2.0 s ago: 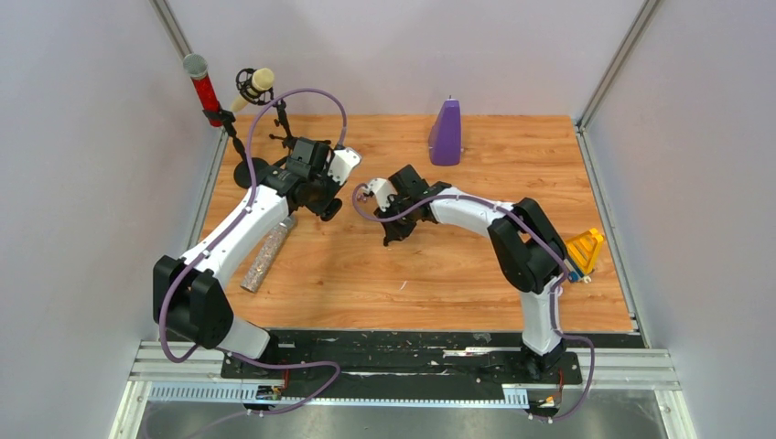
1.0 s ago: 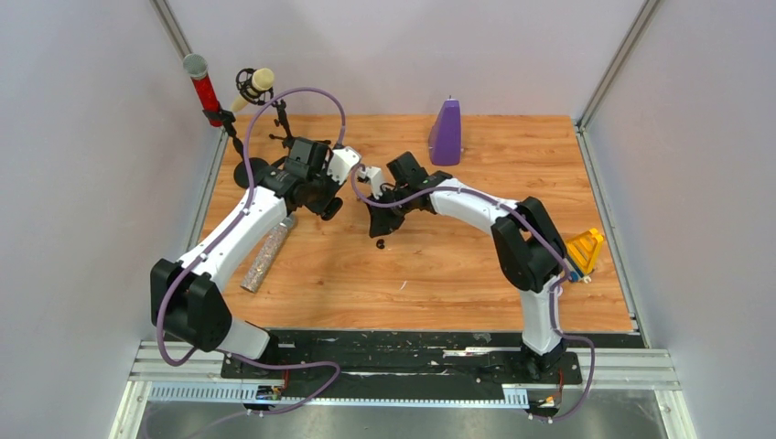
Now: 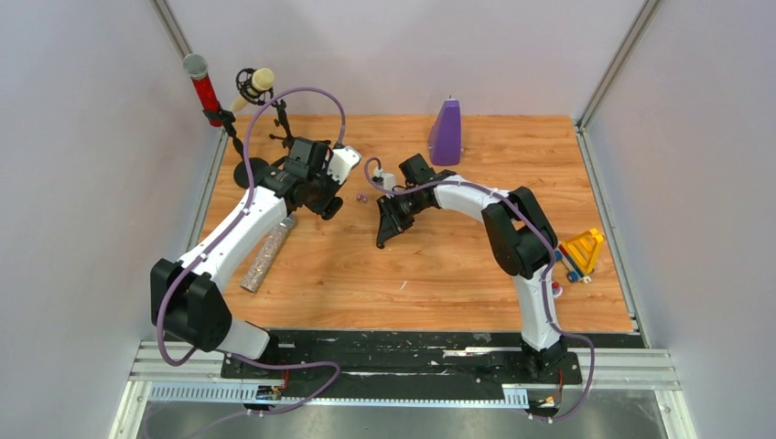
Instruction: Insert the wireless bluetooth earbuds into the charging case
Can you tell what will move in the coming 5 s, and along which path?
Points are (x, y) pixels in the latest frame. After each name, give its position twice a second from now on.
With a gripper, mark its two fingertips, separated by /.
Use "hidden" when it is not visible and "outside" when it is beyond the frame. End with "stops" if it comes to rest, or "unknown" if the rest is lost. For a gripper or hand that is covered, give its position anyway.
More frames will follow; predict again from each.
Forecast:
black earbud: (381, 244) (381, 244) (382, 244) (393, 244) (393, 244) (393, 244) (393, 244) (391, 244) (393, 236) (401, 214) (390, 196)
black charging case: (331, 209) (331, 209) (331, 209) (331, 209) (331, 209) (331, 209) (331, 209) (331, 209) (333, 206) (338, 198) (345, 189)
robot's left gripper: (323, 200)/(326, 203) (323, 200)/(326, 203) (323, 200)/(326, 203) (323, 200)/(326, 203) (323, 200)/(326, 203) (323, 200)/(326, 203) (323, 200)/(326, 203) (323, 200)/(326, 202) (323, 200)/(326, 202) (328, 195)/(331, 197) (336, 188)/(340, 189)
robot's right gripper: (379, 241)/(381, 240) (377, 242)/(380, 241) (380, 242)/(382, 241) (399, 247)/(401, 246) (399, 244)/(404, 243) (397, 244)/(401, 244) (395, 243)/(398, 243) (393, 243)/(396, 243) (392, 243)/(393, 243) (405, 217)/(406, 217) (391, 188)/(392, 188)

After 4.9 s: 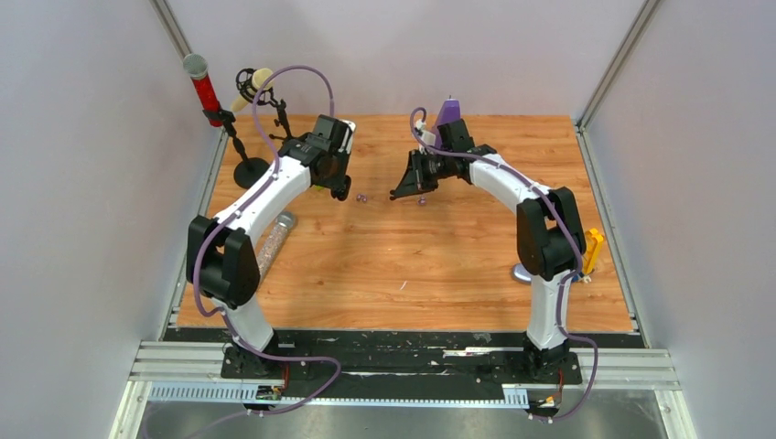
black earbud: (393, 195) (384, 199) (375, 202) (367, 205) hidden hidden hidden hidden hidden hidden hidden
black charging case: (343, 188) (350, 193) (357, 198) (363, 203) (365, 204) (365, 204) (365, 204) (365, 204) (366, 203) (368, 202) (374, 202)
robot's left gripper: (334, 184)/(338, 185) (355, 194)/(360, 196) (355, 193)/(359, 194) (356, 195)/(360, 196) (357, 195)/(361, 196) (357, 195)/(361, 196) (357, 196)/(361, 196) (357, 196)/(361, 197) (357, 196)/(362, 197) (358, 194)/(362, 195) (364, 197)/(368, 198)
robot's right gripper: (396, 194)/(397, 194) (375, 191)/(376, 191) (375, 204)/(376, 204) (371, 203)/(372, 203) (370, 204)/(371, 204) (370, 206)/(371, 206) (368, 206)/(370, 206) (367, 206)/(371, 207) (366, 207)/(370, 207) (365, 204)/(369, 205) (395, 204)/(401, 202)

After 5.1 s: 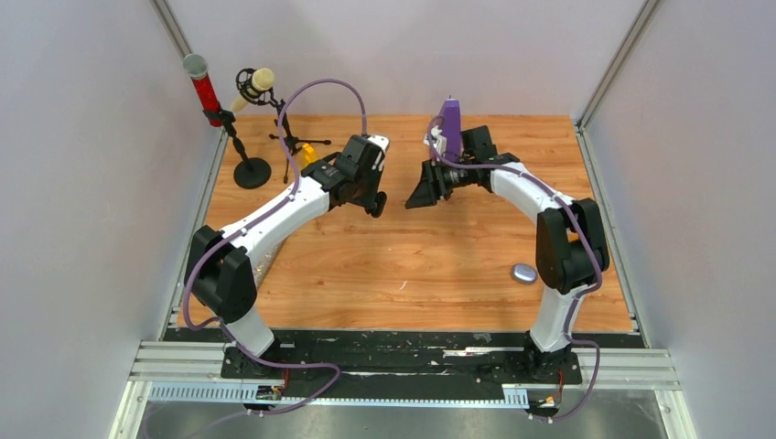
black charging case: (378, 204) (403, 226) (422, 247) (426, 251) (426, 251) (424, 251) (421, 254) (423, 264) stops
robot's left gripper: (368, 198)/(373, 199) (399, 217)/(403, 221) (398, 217)/(407, 227) (401, 232)/(419, 253) (420, 238)/(436, 259) (424, 246)/(431, 255) (422, 249)/(426, 258) (428, 263)/(425, 268) stops
robot's right gripper: (405, 206)/(413, 201) (424, 247)/(424, 219) (435, 243)/(436, 211) (455, 227)/(463, 195) (483, 212)/(499, 177) (481, 216)/(493, 181) (465, 244)/(470, 206) (440, 269)/(433, 232) (436, 270)/(429, 239) (429, 270)/(424, 251) (427, 270)/(423, 256)

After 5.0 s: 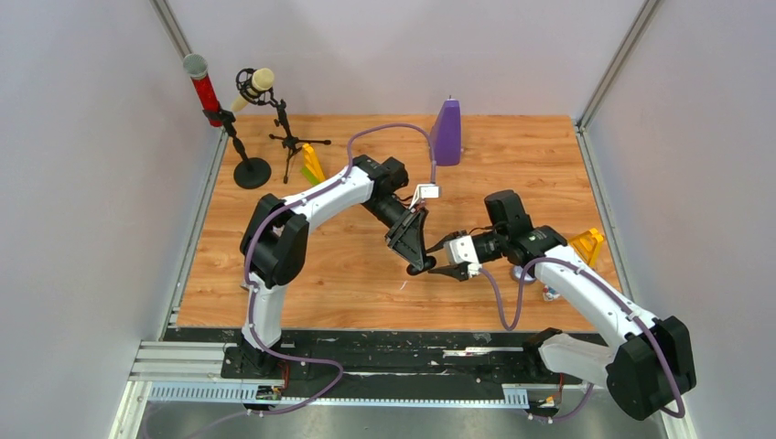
black charging case: (421, 266) (423, 267) (423, 267) (449, 220) (480, 189) (487, 197) (492, 202) stops
lavender charging case: (524, 273) (524, 273) (524, 273) (524, 273) (524, 273) (524, 273) (524, 273) (524, 273) (524, 273) (524, 273) (507, 266)
robot's left gripper: (426, 265)/(424, 268) (428, 267)/(425, 270) (427, 264)/(421, 270) (379, 197)/(387, 214) (350, 213)/(366, 234) (344, 210)/(361, 233) stops
robot's right gripper: (427, 272)/(422, 255) (424, 273)/(420, 260) (424, 272)/(421, 261) (453, 225)/(453, 215) (479, 195)/(482, 194) (485, 201)/(489, 203) (489, 202)/(500, 205) (495, 200)/(521, 201) (508, 258)/(531, 240) (515, 280)/(533, 260) (497, 272)/(506, 259)

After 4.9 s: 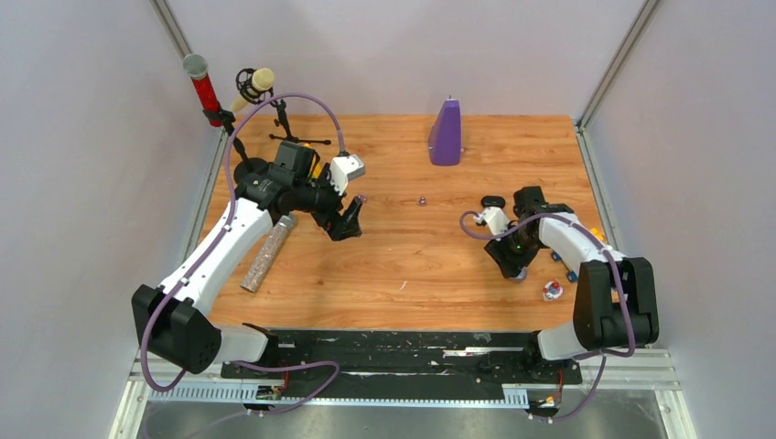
lavender charging case: (517, 272) (450, 233) (438, 232) stops
robot's right gripper: (505, 275)/(515, 263) (442, 234)/(453, 226) (423, 237)/(444, 226) (419, 246)/(437, 238) (437, 246)/(446, 219) (451, 206)/(470, 176) (443, 185)/(466, 160) (442, 192)/(463, 160) (451, 234)/(454, 202) (447, 240)/(446, 210) (439, 245)/(436, 215)

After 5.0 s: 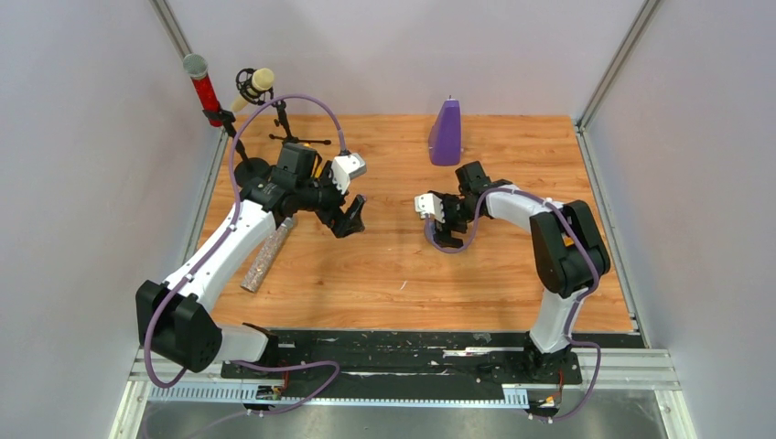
lavender charging case: (434, 232) (434, 232) (428, 226) (419, 216) (417, 216) (417, 215) (417, 215) (415, 215) (416, 217) (413, 223) (413, 225)
robot's left gripper: (346, 204)/(364, 228) (346, 205)/(364, 228) (348, 204)/(365, 227) (384, 196)/(394, 211) (406, 202)/(412, 214) (409, 206)/(416, 217) (408, 208)/(415, 218) (400, 202)/(408, 211) (397, 199)/(406, 209) (404, 203)/(413, 213) (404, 205)/(413, 216)
robot's right gripper: (439, 246)/(436, 217) (435, 244)/(431, 220) (433, 244)/(431, 222) (416, 223)/(421, 197) (411, 228)/(418, 202) (411, 228)/(418, 201) (412, 230)/(419, 204) (413, 229)/(420, 203) (412, 230)/(419, 203) (409, 235)/(415, 208) (409, 236)/(415, 209)

